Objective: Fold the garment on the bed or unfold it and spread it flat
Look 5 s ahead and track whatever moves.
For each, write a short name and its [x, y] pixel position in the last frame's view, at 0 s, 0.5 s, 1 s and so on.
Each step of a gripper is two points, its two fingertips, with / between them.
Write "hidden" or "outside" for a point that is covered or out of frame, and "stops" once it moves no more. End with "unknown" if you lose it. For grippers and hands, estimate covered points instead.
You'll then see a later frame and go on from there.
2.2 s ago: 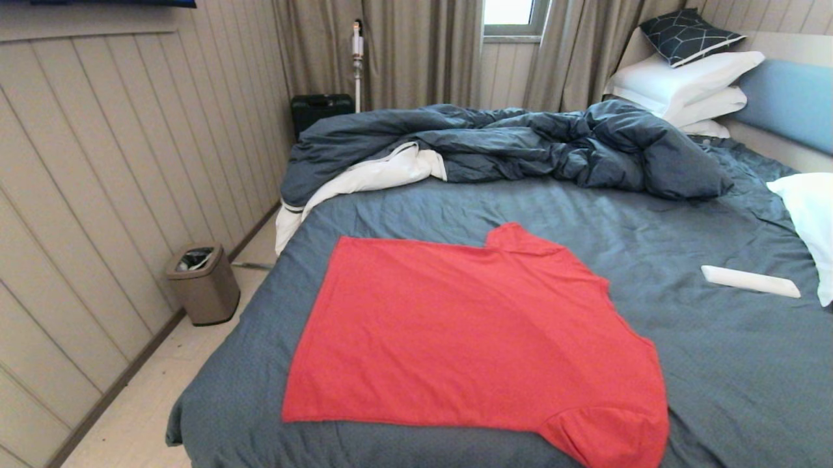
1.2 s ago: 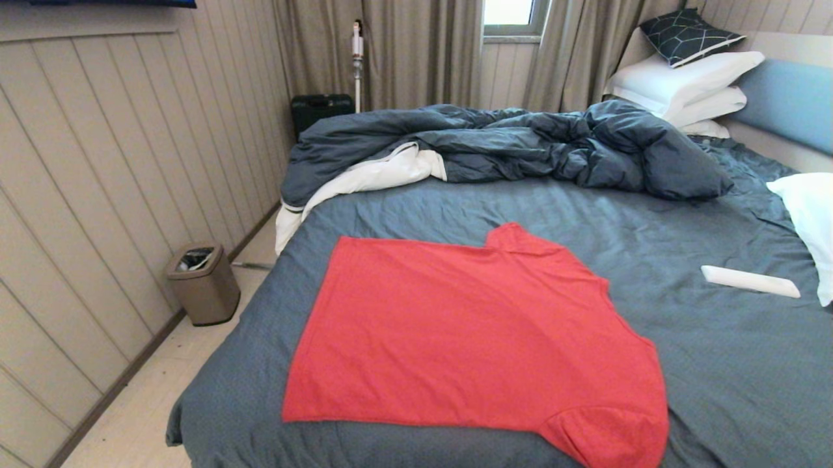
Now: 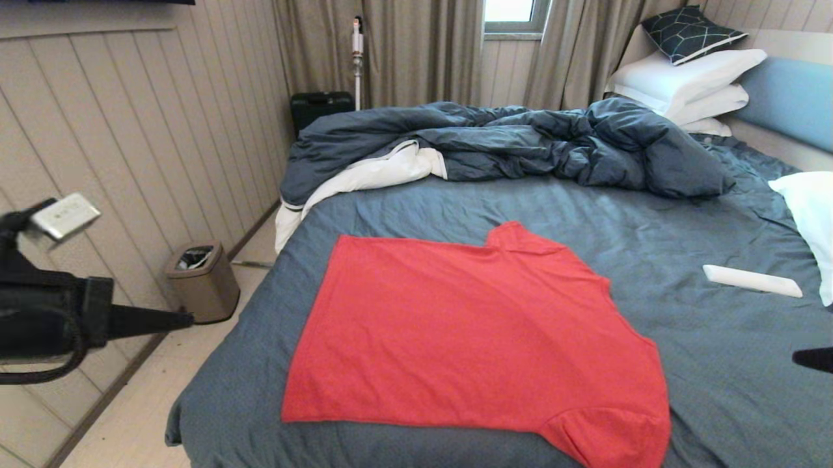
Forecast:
robot's left gripper: [192, 317]/[193, 317] [249, 346]/[264, 342] [286, 346]/[321, 338] [293, 356]/[334, 347] [303, 357]/[345, 349] [296, 348]/[340, 341] [287, 347]/[332, 341] [300, 352]/[336, 348] [322, 349]/[324, 349] stops
robot's right gripper: [799, 350]/[801, 351] [769, 400]/[792, 413] [740, 399]/[786, 426] [730, 389]/[779, 421] [727, 383]/[777, 416] [725, 381]/[774, 415] [722, 382]/[770, 415] [722, 381]/[770, 415] [718, 381]/[766, 414] [691, 391]/[734, 419] [660, 393]/[700, 415]

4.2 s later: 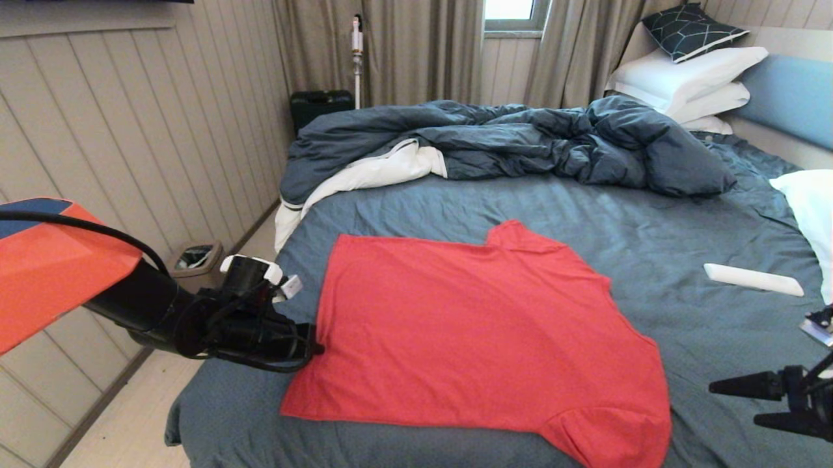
red T-shirt: [476, 338] [477, 338] [477, 338] [478, 338] [478, 338] [479, 338] [483, 341] [490, 347] [494, 356] [496, 362] [505, 346]
robot's left gripper: [324, 348]/[325, 348] [324, 347]/[325, 346] [326, 346]/[327, 346] [328, 346]/[329, 346] [328, 345]/[329, 345] [330, 342]/[331, 342] [326, 345]/[328, 344] [330, 366]/[331, 366] [326, 385]/[327, 385] [316, 385]/[318, 386] [322, 336]/[323, 336]
robot's right gripper: [713, 385]/[759, 416] [674, 394]/[716, 418] [653, 390]/[693, 410] [640, 387]/[684, 402] [631, 387]/[665, 399] [652, 404]/[653, 405] [678, 410]/[679, 411] [703, 425]/[705, 426] [718, 438]/[719, 439] [735, 441]/[736, 442] [729, 387]/[731, 387]

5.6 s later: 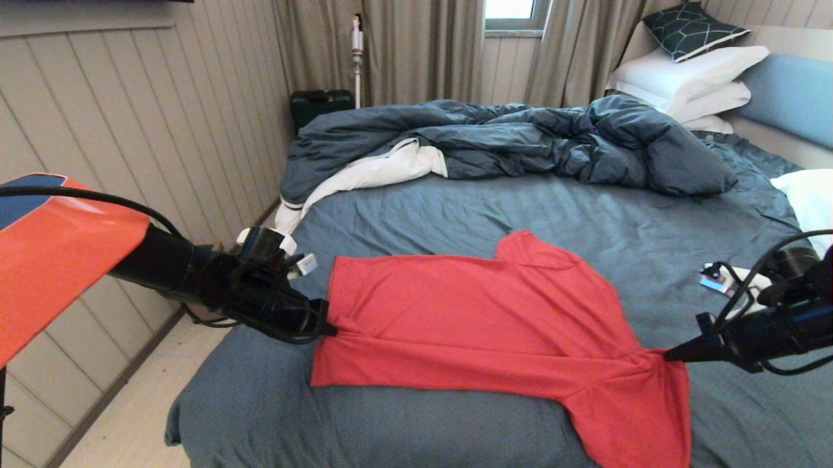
robot's left gripper: [335, 329]/[336, 329] [326, 316]/[327, 316] [328, 312]/[329, 312] [327, 304]/[327, 303] [323, 316]/[324, 315] [322, 316]/[324, 315] [302, 313]/[328, 308] [267, 330]/[306, 320] [257, 354]/[268, 351] [259, 359]/[261, 359] [262, 353]/[263, 352]
robot's right gripper: [670, 353]/[671, 354] [650, 336]/[651, 337] [630, 323]/[631, 323] [628, 320]/[629, 320] [626, 317]/[627, 317] [623, 317]/[627, 320] [617, 312]/[642, 323] [640, 319]/[676, 335] [663, 361]/[705, 377] [642, 385]/[684, 398] [625, 391]/[665, 403]

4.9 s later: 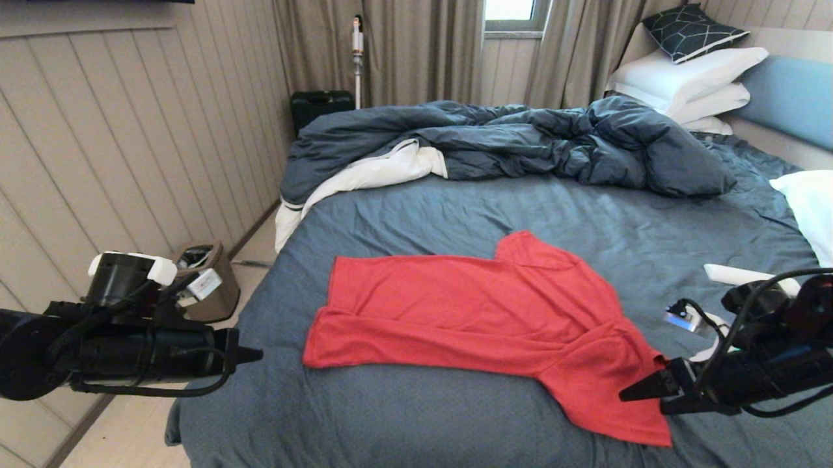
red T-shirt: [501, 322] [501, 322] [501, 322] [499, 321] [489, 315] [484, 311] stops
robot's left gripper: [262, 353]/[263, 353] [266, 349]/[267, 349] [267, 351]/[268, 351] [267, 352]/[268, 352] [269, 344]/[270, 344] [272, 337]/[273, 337] [274, 332]/[274, 332] [275, 332]/[276, 331] [275, 330]/[276, 330] [274, 329]/[275, 329] [281, 334]/[282, 334]
robot's right gripper: [626, 392]/[666, 403] [623, 390]/[663, 402] [625, 397]/[653, 404] [645, 384]/[646, 384] [639, 329]/[640, 330] [615, 304]/[616, 304] [605, 287]/[606, 288] [599, 282]/[601, 282] [585, 279]/[606, 287] [611, 277]/[638, 289] [659, 311]/[660, 311]

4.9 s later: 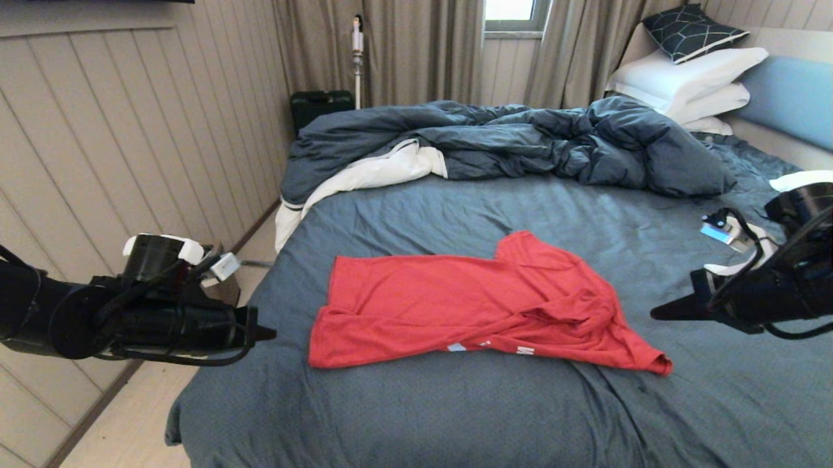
robot's left gripper: [277, 334]/[278, 334] [303, 343]/[311, 341] [305, 350]/[337, 344] [303, 358]/[345, 352] [317, 357]/[341, 354] [336, 350]/[337, 350] [339, 322]/[340, 321] [346, 296]/[347, 296] [350, 281]/[351, 281] [339, 273]/[340, 273] [335, 282]/[347, 277]

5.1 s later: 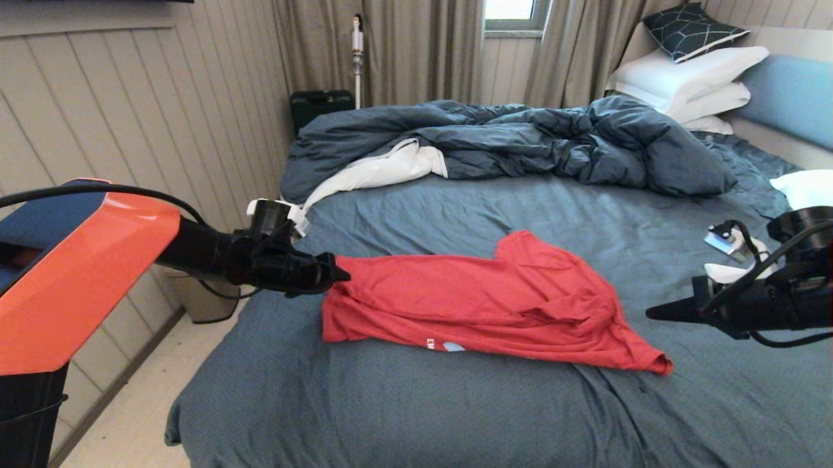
robot's left gripper: [332, 282]/[350, 275] [308, 297]/[341, 284] [279, 304]/[320, 288] [266, 311]/[312, 296] [273, 309]/[298, 303] [284, 309]/[295, 306] [299, 311]/[331, 304] [306, 316]/[344, 308] [318, 316]/[360, 307] [318, 322]/[361, 312] [323, 322]/[367, 312]
robot's right gripper: [653, 309]/[654, 309] [654, 311]/[655, 311] [674, 318]/[675, 319] [694, 324]/[696, 325] [696, 327]/[697, 328] [692, 327]/[698, 330] [670, 318]/[698, 333] [654, 319]/[692, 338] [644, 321]/[683, 342] [624, 325]/[664, 344] [610, 327]/[650, 344]

